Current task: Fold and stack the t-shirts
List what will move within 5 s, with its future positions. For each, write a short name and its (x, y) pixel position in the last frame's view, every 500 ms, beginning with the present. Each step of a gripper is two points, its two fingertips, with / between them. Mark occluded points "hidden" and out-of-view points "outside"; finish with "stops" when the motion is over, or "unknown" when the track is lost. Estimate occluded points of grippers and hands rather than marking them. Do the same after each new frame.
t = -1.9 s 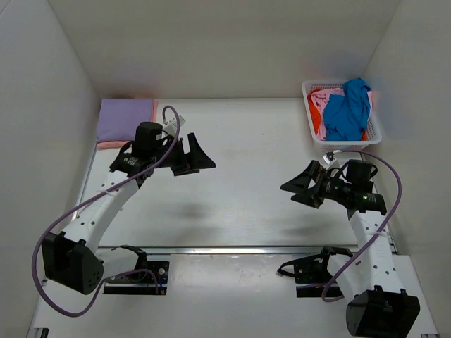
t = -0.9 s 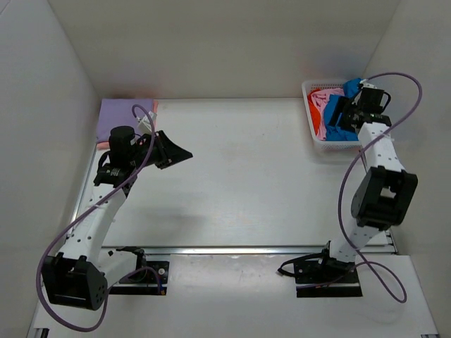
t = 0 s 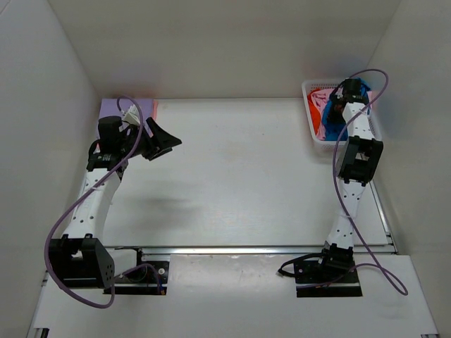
blue t-shirt: (347, 113) (342, 100) (306, 101) (261, 143) (247, 157) (247, 157) (247, 157) (247, 157) (226, 169) (214, 175) (214, 175)
robot's left gripper: (171, 148)/(181, 141) (171, 143)/(176, 140) (183, 146)/(190, 143) (175, 143)/(183, 140) (202, 180)/(216, 176) (218, 208)/(234, 202) (222, 215)/(239, 209) (236, 209)/(236, 209) (167, 191)/(167, 191) (166, 198)/(166, 198) (165, 197)/(165, 197)
robot's right gripper: (328, 120)/(330, 121) (335, 100)/(335, 100) (319, 53)/(319, 53) (234, 115)/(241, 114) (270, 133)/(281, 134) (306, 153)/(316, 155) (303, 162)/(313, 164) (300, 166)/(310, 168) (298, 181)/(307, 182) (273, 182)/(281, 183) (244, 178)/(252, 176)

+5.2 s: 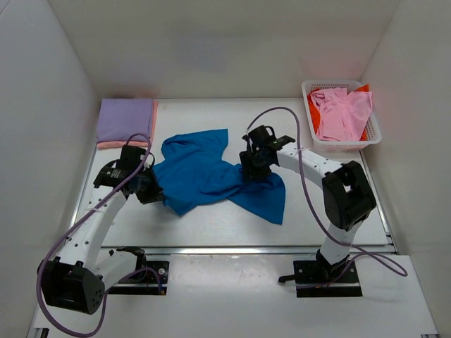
blue t-shirt: (214, 175) (215, 173) (229, 147) (222, 124) (211, 146) (213, 189) (221, 196) (221, 175) stops
robot's left gripper: (165, 197)/(165, 197) (164, 185)/(164, 185) (145, 91)/(145, 91) (129, 68)/(129, 68) (73, 90)/(73, 90) (88, 85)/(88, 85) (162, 102)/(162, 102) (149, 86)/(162, 77) (155, 176)/(169, 168) (158, 224)/(172, 217) (157, 239)/(173, 231)
robot's right gripper: (245, 182)/(251, 180) (246, 161)/(246, 161) (298, 104)/(298, 104) (335, 88)/(335, 88) (350, 120)/(350, 120) (345, 115)/(345, 115) (295, 134)/(295, 134) (298, 94)/(314, 97) (299, 168)/(311, 170) (305, 193)/(319, 196) (300, 199)/(314, 203)

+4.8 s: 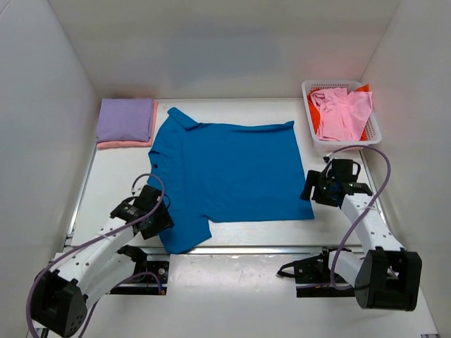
blue t-shirt: (221, 175) (221, 175) (221, 175) (221, 175) (222, 171) (223, 162) (223, 158) stops
robot's left gripper: (157, 233)/(173, 226) (169, 232)/(169, 232) (168, 231)/(168, 231) (170, 222)/(170, 222) (162, 204)/(162, 204) (160, 183)/(160, 183) (160, 175)/(160, 175) (161, 175)/(161, 175) (159, 180)/(164, 176) (156, 192)/(165, 186) (156, 201)/(167, 194)
robot's right gripper: (302, 197)/(317, 200) (298, 203)/(312, 206) (301, 208)/(312, 211) (304, 215)/(304, 215) (305, 209)/(305, 209) (304, 187)/(304, 187) (303, 177)/(303, 177) (300, 174)/(300, 175) (297, 184)/(302, 185) (298, 182)/(303, 184) (301, 180)/(301, 180)

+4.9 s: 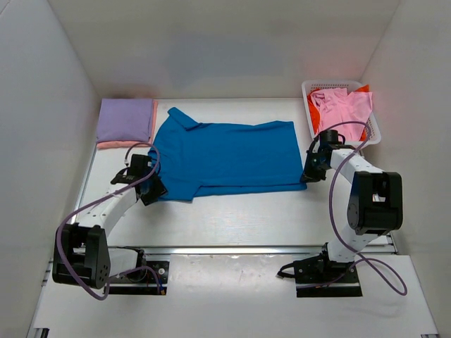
blue t-shirt: (223, 157) (223, 157) (223, 157) (223, 157) (223, 158) (223, 162) (223, 166) (223, 170) (223, 172) (223, 170) (223, 164)
robot's left gripper: (156, 199)/(166, 193) (152, 203)/(163, 196) (151, 199)/(160, 193) (153, 193)/(158, 189) (156, 183)/(156, 183) (156, 194)/(156, 194) (157, 208)/(157, 208) (157, 212)/(157, 212) (156, 212)/(156, 212) (158, 199)/(158, 199) (156, 178)/(156, 178)
robot's right gripper: (301, 180)/(302, 180) (301, 180)/(301, 180) (300, 180)/(300, 180) (300, 180)/(300, 180) (302, 181)/(302, 181) (305, 197)/(305, 197) (301, 209)/(301, 209) (302, 212)/(302, 212) (305, 215)/(305, 215) (302, 204)/(302, 204) (302, 192)/(302, 192)

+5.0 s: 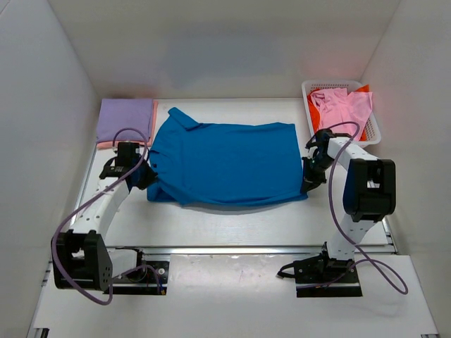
robot's left gripper: (156, 178)/(156, 178) (155, 168)/(155, 168) (158, 194)/(158, 194) (158, 203)/(158, 203) (154, 179)/(154, 179) (156, 175)/(156, 175) (155, 164)/(160, 160) (148, 177)/(157, 171) (144, 187)/(155, 181) (152, 178)/(162, 171) (160, 173)/(161, 172)
robot's right gripper: (302, 192)/(302, 192) (303, 186)/(303, 186) (305, 208)/(305, 208) (306, 218)/(306, 218) (304, 203)/(304, 203) (301, 191)/(301, 191) (301, 180)/(303, 180) (304, 168)/(309, 169) (299, 183)/(304, 184) (296, 179)/(301, 179) (295, 179)/(299, 179)

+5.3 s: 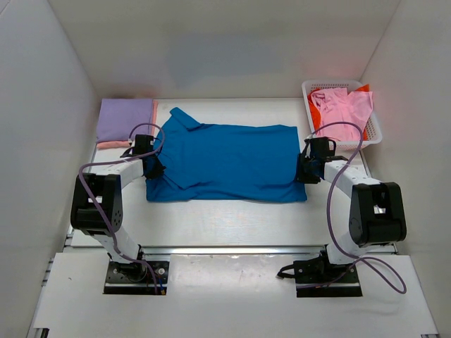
robot's left gripper: (160, 172)/(161, 172) (161, 172)/(161, 172) (159, 171)/(159, 171) (156, 166)/(156, 166) (155, 166)/(155, 166) (155, 168)/(155, 168) (156, 168)/(156, 168) (155, 166)/(155, 166) (155, 166)/(155, 166) (152, 161)/(158, 157) (161, 180)/(167, 177)
robot's right gripper: (296, 180)/(300, 181) (298, 182)/(303, 183) (301, 182)/(301, 182) (305, 177)/(305, 177) (305, 177)/(307, 178) (303, 177)/(306, 177) (302, 180)/(302, 180) (305, 171)/(305, 171) (308, 171)/(308, 171) (302, 166)/(312, 167) (292, 174)/(294, 174)

